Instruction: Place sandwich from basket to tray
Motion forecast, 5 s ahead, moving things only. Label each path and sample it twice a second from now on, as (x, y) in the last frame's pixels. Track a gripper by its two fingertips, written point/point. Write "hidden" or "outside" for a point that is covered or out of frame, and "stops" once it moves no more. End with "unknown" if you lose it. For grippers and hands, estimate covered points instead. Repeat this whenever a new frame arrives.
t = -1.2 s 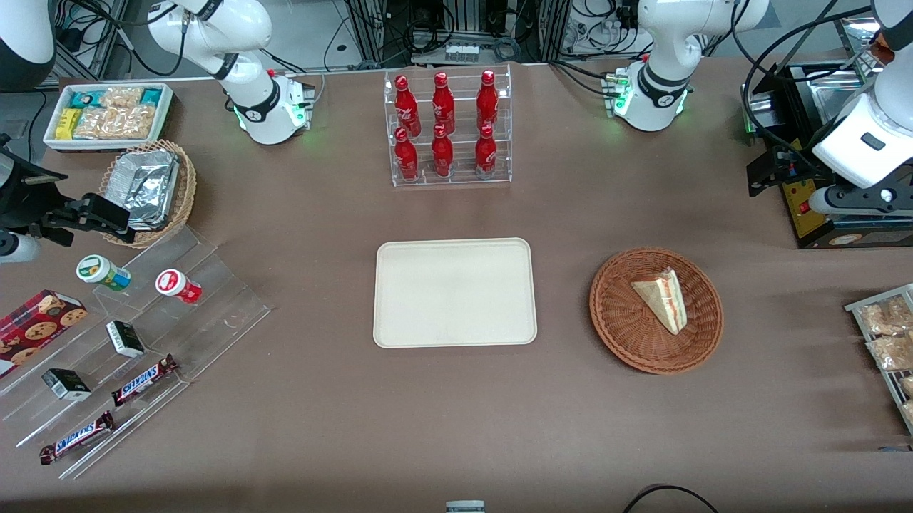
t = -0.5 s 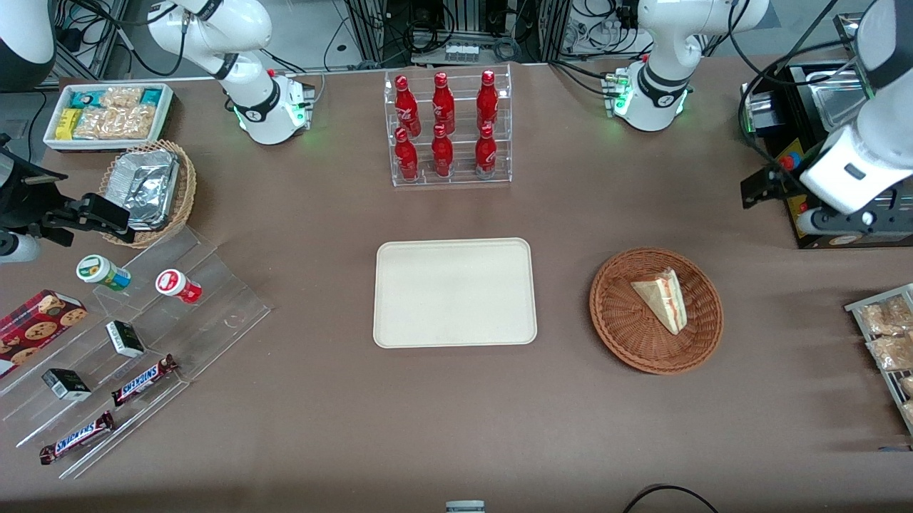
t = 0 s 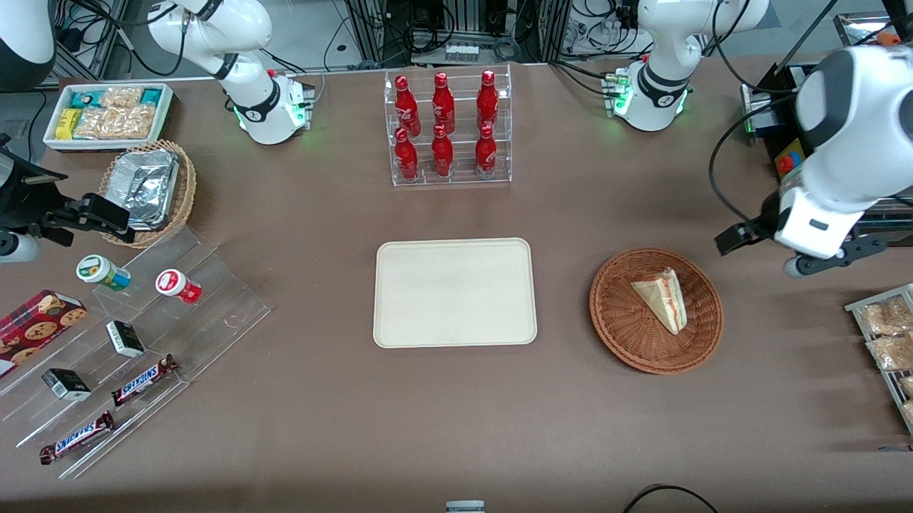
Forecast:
wrapped triangular sandwich: (660, 299) (660, 299) (660, 299) (660, 299) (660, 299) (661, 299) (669, 300) (612, 294) (553, 293) (504, 299) (496, 300)
gripper: (722, 250)/(769, 235) (692, 267)/(732, 248) (674, 282)/(711, 264) (656, 292)/(691, 274) (657, 291)/(677, 279) (664, 288)/(670, 284) (677, 283)/(683, 281) (620, 273)/(626, 272) (553, 265)/(559, 265) (497, 282)/(503, 281) (492, 283)/(498, 282)

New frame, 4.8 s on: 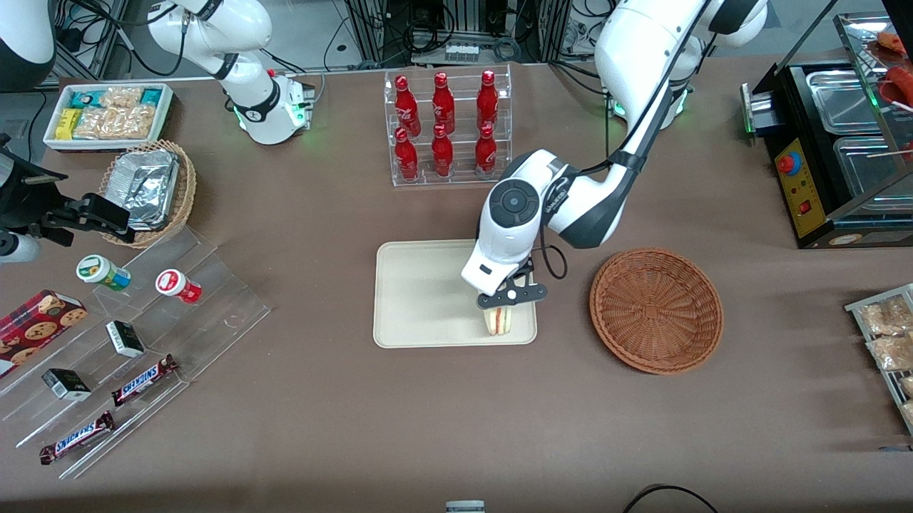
wrapped triangular sandwich: (498, 304) (493, 293) (493, 286) (495, 284) (495, 284) (495, 284) (495, 284) hidden (495, 284) stops
gripper: (494, 284)/(500, 283) (488, 276)/(493, 276) (495, 268)/(501, 268) (496, 268)/(501, 268) (489, 269)/(507, 268) (476, 271)/(514, 268) (473, 276)/(512, 273) (485, 291)/(527, 284) (539, 303)/(584, 290) (607, 301)/(656, 287) (686, 283)/(739, 272)

